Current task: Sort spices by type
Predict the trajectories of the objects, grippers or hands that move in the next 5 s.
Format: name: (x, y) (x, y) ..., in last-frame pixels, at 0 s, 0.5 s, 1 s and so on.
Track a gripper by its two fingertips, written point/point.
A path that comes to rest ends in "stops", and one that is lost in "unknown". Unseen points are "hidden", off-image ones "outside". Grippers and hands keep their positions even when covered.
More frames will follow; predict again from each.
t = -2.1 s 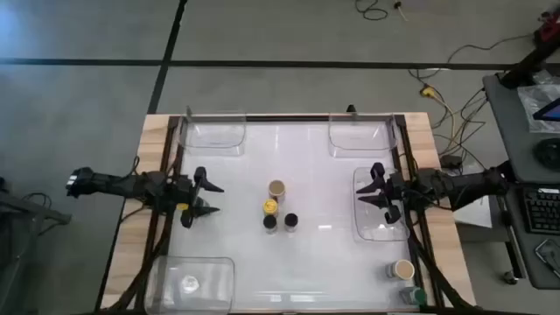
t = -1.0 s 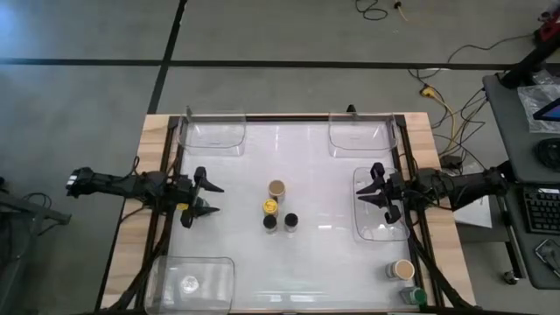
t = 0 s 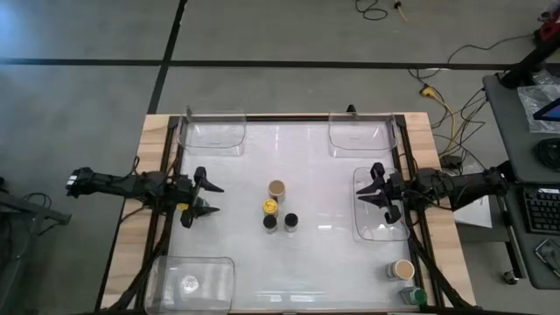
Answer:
robot's left gripper: (224, 193)/(220, 210) (213, 178)/(205, 192) (183, 157)/(167, 170) (179, 157)/(162, 177) (215, 173)/(214, 190) (209, 188)/(211, 204) (207, 190)/(209, 207) (196, 192)/(198, 208) (197, 194)/(196, 210) (201, 198)/(200, 209) (210, 197)/(208, 208)

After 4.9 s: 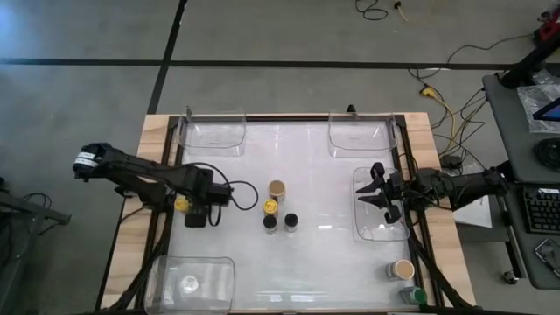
robot's left gripper: (205, 197)/(204, 208) (216, 209)/(213, 221) (195, 245)/(191, 258) (181, 269)/(175, 283) (177, 288)/(174, 303) (183, 291)/(181, 304) (182, 294)/(180, 308) (183, 296)/(181, 310) (188, 296)/(185, 313) (186, 297)/outside (198, 301)/outside
robot's right gripper: (356, 199)/(355, 194) (356, 198)/(355, 195) (357, 186)/(356, 182) (362, 167)/(361, 165) (312, 184)/(312, 182) (286, 213)/(287, 210) (278, 228)/(278, 225) (275, 239)/(275, 236) (277, 244)/(277, 240) (278, 250)/(278, 241) (278, 250)/(279, 241)

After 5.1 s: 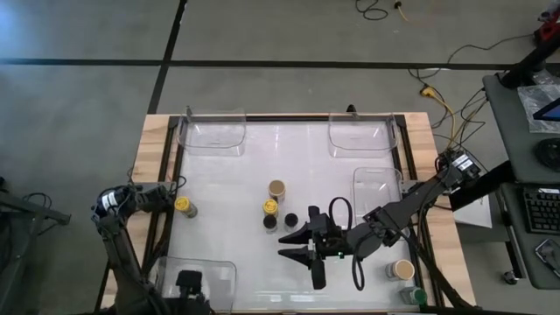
robot's left gripper: (205, 297)/outside (221, 252)/(221, 272) (224, 249)/(224, 268) (225, 241)/(226, 259) (220, 242)/(220, 262) (231, 238)/(234, 260) (238, 244)/(241, 267) (241, 252)/(244, 275) (244, 255)/(247, 279) stops
robot's right gripper: (278, 250)/(279, 241) (289, 265)/(289, 256) (304, 274)/(304, 264) (303, 273)/(304, 262) (316, 270)/(319, 255) (359, 302)/(365, 287) outside/(410, 302) (417, 304)/(431, 286) (417, 308)/(430, 289) (415, 310)/(428, 291) (415, 307)/(427, 292)

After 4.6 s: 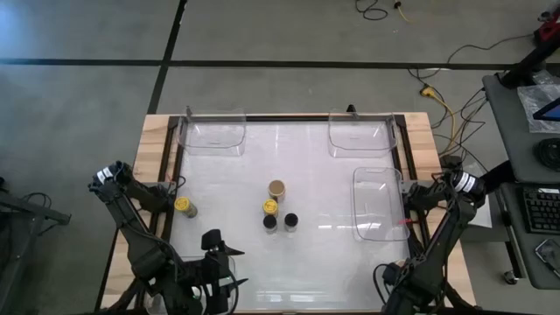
robot's left gripper: (245, 255)/(248, 278) (245, 255)/(248, 278) (244, 255)/(247, 278) (245, 255)/(247, 278) (242, 252)/(245, 275) (233, 250)/(235, 273) stops
robot's right gripper: (415, 309)/(428, 291) (415, 307)/(426, 292) (415, 307)/(424, 296) outside/(416, 307) (370, 310)/(377, 299) (339, 283)/(342, 269) (333, 271)/(333, 258) (343, 263)/(341, 249) (350, 261)/(349, 247) (349, 264)/(347, 246) (360, 266)/(360, 246)

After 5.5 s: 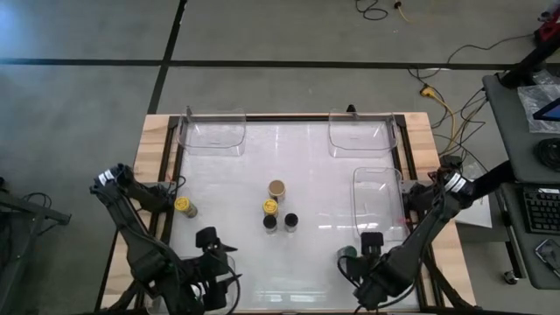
green-lidded spice jar: (347, 255) (343, 255) (330, 255) (314, 255) (306, 256) stops
robot's left gripper: (238, 251)/(241, 274) (240, 247)/(244, 270) (242, 250)/(246, 273) (255, 260)/(258, 284) (283, 258)/(289, 280) (296, 258)/(306, 282) (303, 253)/(315, 275) (303, 252)/(315, 274) (303, 242)/(316, 262) stops
robot's right gripper: (365, 271)/(365, 257) (357, 266)/(356, 254) (338, 266)/(338, 254) (319, 263)/(319, 252) (319, 266)/(319, 254) (329, 265)/(328, 247) (337, 253)/(336, 230) (343, 251)/(343, 228) (355, 266)/(354, 243) stops

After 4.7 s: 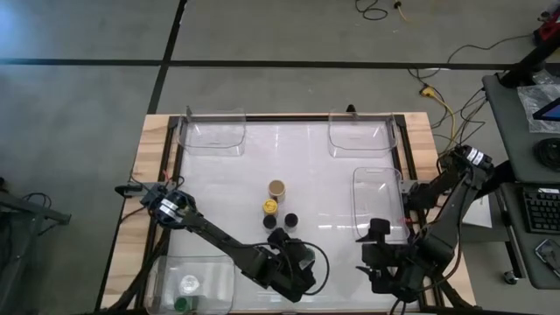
green-lidded spice jar: (306, 256) (306, 256) (306, 256) (307, 256) (311, 256) hidden hidden (208, 309) (196, 304) (198, 299) (200, 298)
robot's left gripper: (302, 240)/(315, 260) (304, 240)/(316, 259) (305, 243)/(314, 258) (307, 249)/(314, 259) (313, 248)/(319, 259) (287, 272)/(291, 287) (240, 292)/(243, 308) (211, 306)/outside (202, 296)/(202, 312) (205, 288)/(204, 303) (206, 293)/(204, 307)
robot's right gripper: (357, 266)/(357, 243) (356, 265)/(356, 242) (356, 264)/(356, 243) (356, 263)/(356, 244) (356, 262)/(356, 245) (355, 261)/(355, 244) (338, 273)/(339, 257) (307, 297)/(309, 281) (298, 308)/(300, 291) (295, 305)/(299, 288) (290, 296)/(294, 280)

